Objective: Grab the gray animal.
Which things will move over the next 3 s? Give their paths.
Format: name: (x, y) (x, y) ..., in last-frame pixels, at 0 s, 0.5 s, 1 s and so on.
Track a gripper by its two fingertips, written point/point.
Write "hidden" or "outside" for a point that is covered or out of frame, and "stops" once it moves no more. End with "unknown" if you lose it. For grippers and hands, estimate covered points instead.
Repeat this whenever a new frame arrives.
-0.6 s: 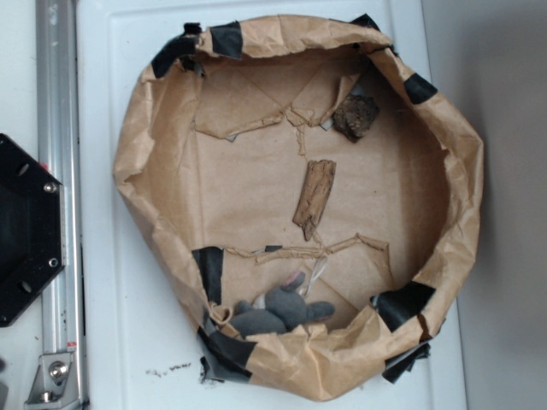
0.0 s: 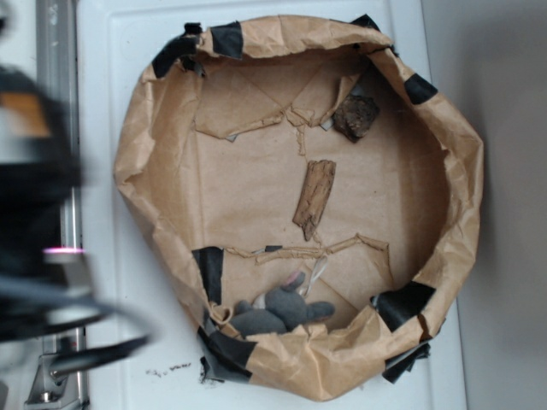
robot's right gripper: (40, 154)/(53, 284) (212, 205)/(268, 285) (213, 226)/(278, 283) (237, 279)/(291, 342) (237, 349)/(279, 406) (249, 353)/(279, 402) (331, 254)/(351, 326)

